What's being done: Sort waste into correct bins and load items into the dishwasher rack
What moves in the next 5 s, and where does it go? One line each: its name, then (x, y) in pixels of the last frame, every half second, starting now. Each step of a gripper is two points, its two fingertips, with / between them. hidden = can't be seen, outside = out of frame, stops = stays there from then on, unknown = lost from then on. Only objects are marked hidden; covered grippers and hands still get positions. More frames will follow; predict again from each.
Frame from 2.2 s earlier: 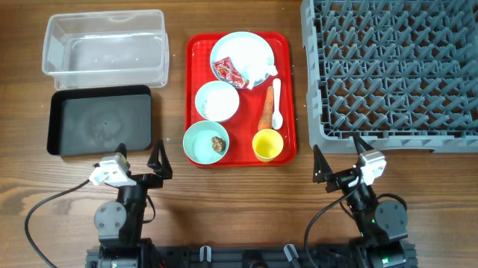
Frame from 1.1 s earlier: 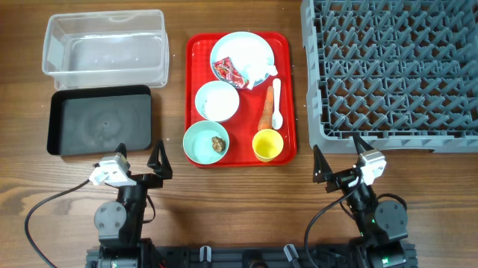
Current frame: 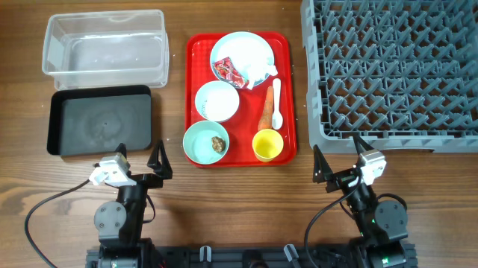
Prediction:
robot's left gripper: (125, 144)/(159, 140) (125, 144)/(159, 140) (125, 144)/(159, 140) (125, 144)/(159, 140) (125, 144)/(159, 140) (125, 144)/(159, 140) (125, 144)/(159, 140) (125, 144)/(159, 140) (125, 144)/(159, 140) (130, 141)/(164, 140) (106, 132)/(149, 133)
robot's right gripper: (316, 146)/(353, 135) (316, 146)/(353, 135) (316, 146)/(353, 135) (316, 146)/(353, 135) (316, 146)/(353, 135) (316, 146)/(353, 135) (316, 146)/(353, 135) (316, 146)/(353, 135) (321, 142)/(360, 132) (326, 138)/(369, 127) (333, 134)/(380, 121)

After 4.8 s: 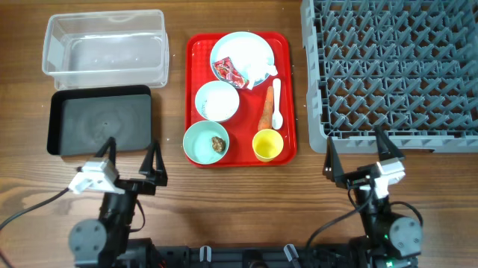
crumpled white napkin: (260, 72) (260, 72) (260, 72) (260, 72) (260, 72) (260, 72) (260, 72) (258, 72) (257, 72) (228, 45) (171, 22)
robot's left gripper: (114, 137)/(155, 138) (105, 115)/(150, 115) (111, 96)/(154, 91) (127, 101)/(165, 93) (157, 77)/(194, 72) (210, 49)/(244, 47) (228, 70)/(260, 68) (240, 73)/(255, 72) (249, 72)/(249, 72) (230, 35)/(230, 35) (149, 27)/(149, 27)
robot's right gripper: (330, 137)/(375, 126) (326, 118)/(373, 102) (302, 81)/(343, 58) (285, 70)/(321, 56) (316, 57)/(354, 56) (334, 66)/(372, 70) (333, 73)/(371, 77) stops

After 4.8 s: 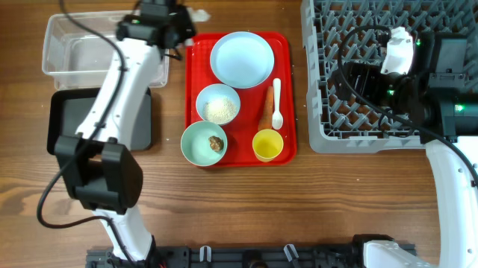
red wrapper: hidden (131, 42) (130, 52) (128, 61) stops
crumpled white napkin: (191, 22) (142, 21) (146, 32) (150, 42) stops
light blue bowl: (218, 104) (218, 104) (218, 104) (218, 104) (218, 104) (218, 104) (217, 104) (209, 102) (201, 100) (170, 103) (115, 114)
white rice: (220, 110) (220, 110) (220, 110) (220, 110) (220, 110) (220, 110) (218, 110) (209, 107) (201, 105) (169, 108) (114, 119)
robot's left gripper: (178, 27)/(178, 27) (129, 28)/(129, 28) (130, 29)/(132, 27) (107, 37)/(137, 18) (153, 41)/(185, 31) (214, 82)/(241, 81) (230, 101)/(250, 104) (233, 110)/(238, 111) (232, 105)/(232, 105) (184, 86)/(184, 86) (130, 101)/(130, 101)

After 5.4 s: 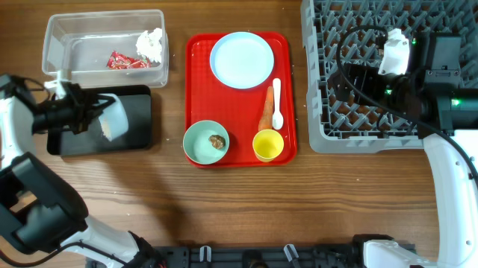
light blue bowl: (111, 116) (100, 101) (91, 93) (96, 91) (121, 89) (192, 90) hidden hidden hidden hidden (214, 98)
robot's left gripper: (116, 100)/(116, 100) (94, 86)/(94, 86) (81, 79)/(81, 79) (81, 78)/(81, 78) (123, 70)/(123, 70) (239, 78)/(239, 78) (235, 89)/(235, 89) (219, 95)/(240, 100) (213, 101)/(239, 109) (219, 146)/(239, 153) (218, 157)/(231, 160)

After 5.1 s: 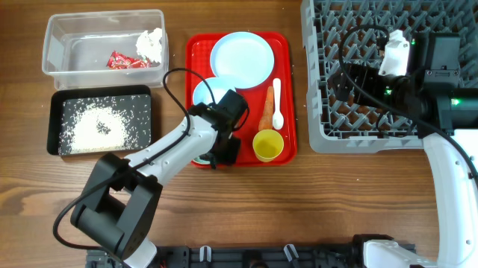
green bowl: (206, 142) (191, 130) (177, 119) (143, 106) (110, 95) (118, 91) (122, 86) (168, 105) (195, 122) (213, 134) (222, 139)
brown food scrap: hidden hidden (170, 121) (141, 112) (107, 102) (109, 113) (103, 120) hidden hidden (102, 120) (102, 120)
robot's left gripper: (217, 157)/(228, 159) (225, 147)/(225, 147) (210, 113)/(210, 113) (140, 89)/(140, 89) (110, 84)/(110, 84) (110, 80)/(110, 80) (111, 77)/(111, 77) (184, 90)/(184, 90) (224, 127)/(224, 127) (230, 137)/(235, 138) (222, 136)/(244, 142)

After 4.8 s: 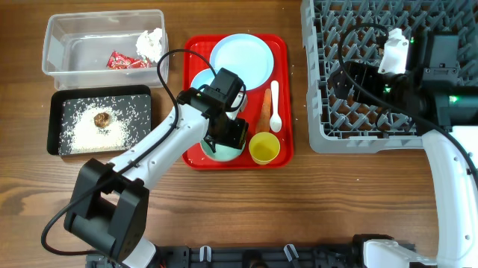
yellow cup: (264, 148) (264, 148) (264, 147) (264, 147) (264, 138) (257, 103) (249, 68) (252, 72) (249, 73) (248, 73) (279, 58)
robot's left gripper: (224, 136)/(244, 141) (230, 128)/(256, 136) (240, 134)/(255, 139) (248, 134)/(258, 138) (261, 140)/(261, 140) (235, 85)/(235, 85) (234, 67)/(234, 67) (237, 68)/(237, 68) stops
robot's right gripper: (331, 77)/(367, 85) (328, 78)/(364, 86) (327, 79)/(362, 87) (327, 79)/(362, 87) (327, 79)/(362, 87) (321, 73)/(354, 77) (282, 65)/(299, 52) (267, 81)/(273, 61) (257, 85)/(260, 70) (256, 85)/(259, 72) (306, 64)/(313, 60)

